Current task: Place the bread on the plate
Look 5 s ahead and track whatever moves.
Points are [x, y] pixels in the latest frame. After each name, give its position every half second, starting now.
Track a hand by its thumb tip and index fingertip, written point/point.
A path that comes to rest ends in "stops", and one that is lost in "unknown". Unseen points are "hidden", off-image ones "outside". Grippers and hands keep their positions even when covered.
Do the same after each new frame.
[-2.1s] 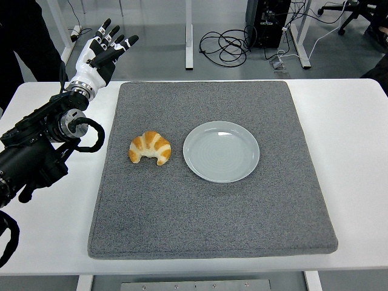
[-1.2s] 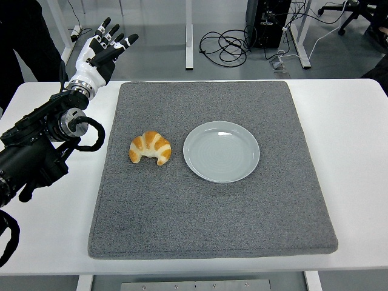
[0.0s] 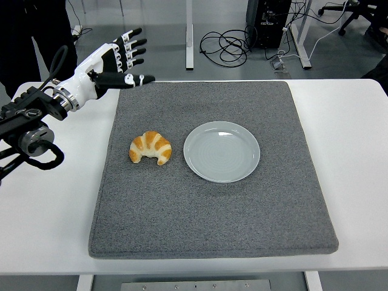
croissant: [150, 147] [150, 147] [150, 147] [150, 147] [150, 147] [151, 147] [151, 147] [150, 144] [144, 110] [137, 63] [144, 51]
white and black robot hand: [154, 78]/[141, 30] [138, 146]/[155, 89] [139, 156]/[159, 102] [143, 158]/[164, 106] [149, 160]/[168, 110] [153, 160]/[169, 114] [156, 160]/[169, 124] [156, 155]/[167, 135] [149, 122]/[162, 101] [143, 77]/[157, 55] [149, 65]/[164, 42]

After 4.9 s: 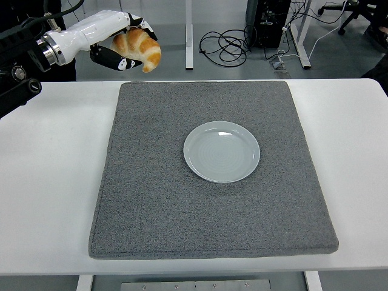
croissant: [136, 49] [172, 59] [245, 76] [236, 93] [225, 121] [217, 147] [213, 157] [212, 156] [212, 153] stops
white and black robot hand: [142, 62]/[156, 39] [176, 73]/[192, 51] [246, 90]/[267, 70] [236, 105]/[258, 87] [225, 131]/[245, 116] [218, 155]/[237, 142] [213, 165]/[233, 152] [213, 164]/[235, 145] [212, 163]/[244, 131] [230, 158]/[273, 117] [232, 120]/[271, 67]

